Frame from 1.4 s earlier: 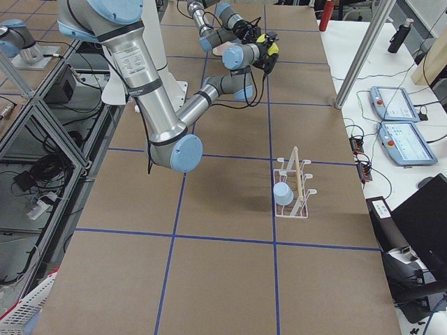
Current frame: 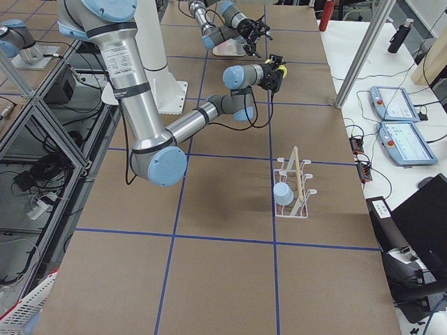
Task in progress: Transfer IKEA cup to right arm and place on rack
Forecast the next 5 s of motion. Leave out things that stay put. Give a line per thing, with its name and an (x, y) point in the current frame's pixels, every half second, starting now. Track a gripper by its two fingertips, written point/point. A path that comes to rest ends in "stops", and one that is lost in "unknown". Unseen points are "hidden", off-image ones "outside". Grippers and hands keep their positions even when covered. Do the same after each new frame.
yellow cup: (277, 69) (283, 96) (289, 123) (292, 142) (290, 149) (288, 157) (287, 161) (286, 164) (285, 167) (284, 169) (284, 180)
robot's left gripper: (261, 56)/(272, 40) (263, 62)/(271, 49) (254, 47)/(260, 43) (248, 34)/(253, 36) stops
robot's right gripper: (284, 63)/(280, 78) (291, 97)/(289, 112) (298, 122)/(297, 137) (300, 137)/(301, 149) (299, 148)/(299, 160) (296, 152)/(296, 164) (295, 156)/(295, 167) (294, 159)/(294, 171) (292, 161)/(292, 173) (292, 163)/(292, 175) (291, 161)/(290, 176)

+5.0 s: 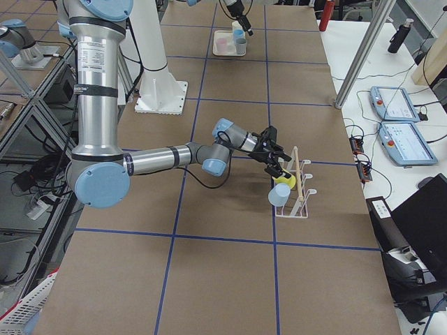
robot's left gripper: (247, 31)/(252, 35) (247, 28)/(251, 33) (242, 20)/(244, 28) (228, 21)/(229, 29) (224, 27)/(225, 34) (221, 29)/(221, 35) (222, 30)/(222, 36) (224, 34)/(224, 40) (225, 36)/(225, 42) stops
robot's right gripper: (291, 161)/(290, 176) (290, 148)/(290, 164) (281, 123)/(280, 142) (267, 93)/(264, 112) (260, 79)/(257, 98) (260, 72)/(255, 91) stops

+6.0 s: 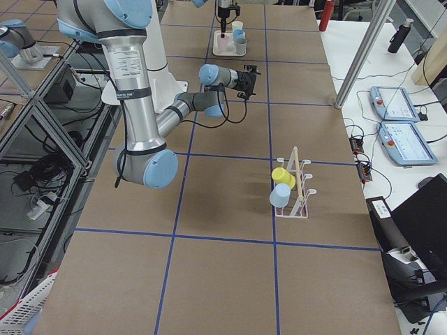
pink cup: (223, 43) (228, 34) (243, 32) (258, 30) (269, 28) (269, 28) (269, 28) (267, 30) (265, 33) (263, 35) (261, 37)
robot's left gripper: (223, 37)/(223, 37) (229, 23)/(229, 23) (245, 21)/(245, 21) (258, 27)/(258, 27) (266, 28)/(266, 27) (266, 29)/(266, 28) (263, 31)/(263, 31) (260, 34)/(260, 34) (257, 37)/(257, 36) (255, 39)/(255, 39) (254, 40)/(254, 40)
robot's right gripper: (259, 75)/(255, 93) (259, 75)/(255, 93) (259, 70)/(254, 89) (262, 56)/(256, 75) (264, 42)/(258, 60) (267, 31)/(260, 48) stops

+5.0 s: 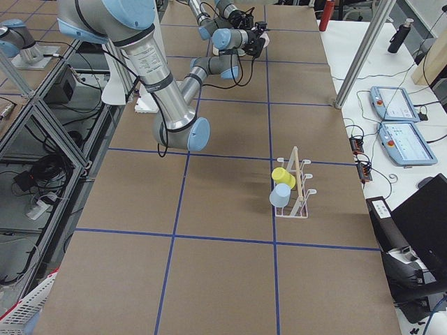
pink cup: (261, 38) (265, 43) (268, 48) (272, 54) (277, 71) (282, 88) (284, 106) (286, 114) (285, 124) (282, 136) (279, 149)
robot's left gripper: (254, 40)/(254, 40) (253, 43)/(255, 39) (247, 45)/(257, 30) (252, 37)/(261, 23) (262, 13)/(271, 2) (263, 0)/outside outside outside outside stops
robot's right gripper: (268, 31)/(261, 48) (268, 33)/(262, 46) (270, 33)/(265, 47) (279, 50)/(275, 64) (285, 76)/(284, 90) (290, 86)/(289, 98) (292, 102)/(291, 112) (295, 109)/(293, 118) (295, 116)/(293, 125) (289, 134)/(287, 143) (288, 147)/(286, 157)

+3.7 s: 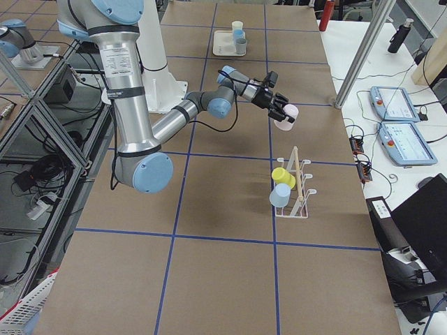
pink cup: (286, 117) (283, 130) (281, 142) (278, 153) (281, 152) (284, 152) (285, 153) (285, 154) (281, 160) (275, 166) (276, 165)
robot's right gripper: (296, 112)/(294, 121) (292, 123)/(290, 132) (288, 143)/(286, 152) (288, 148)/(286, 158) (292, 145)/(290, 155) (294, 147)/(293, 156) (295, 149)/(293, 158) (294, 151)/(292, 160) (293, 151)/(291, 160) (292, 147)/(290, 160) (291, 125)/(289, 141)

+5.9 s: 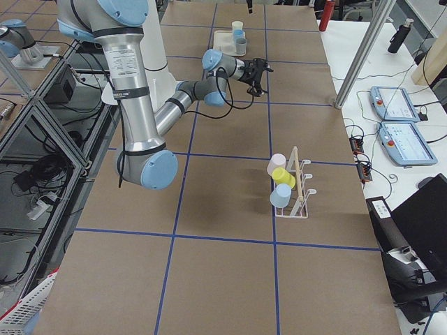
cream white cup: (237, 28) (237, 28) (237, 28) (237, 28) (237, 28) (237, 28) (237, 28) (238, 26) (241, 20) (254, 9) (266, 9)
robot's left gripper: (250, 6)/(251, 13) (242, 7)/(241, 14) (243, 7)/(241, 13) (244, 11)/(242, 17) (243, 14)/(243, 18) (241, 18)/(241, 22) (239, 22)/(237, 26) (237, 26)/(236, 27) (240, 15)/(240, 15) outside/(252, 0) (264, 5)/(264, 5)
robot's right gripper: (272, 73)/(268, 93) (260, 55)/(256, 74) stops

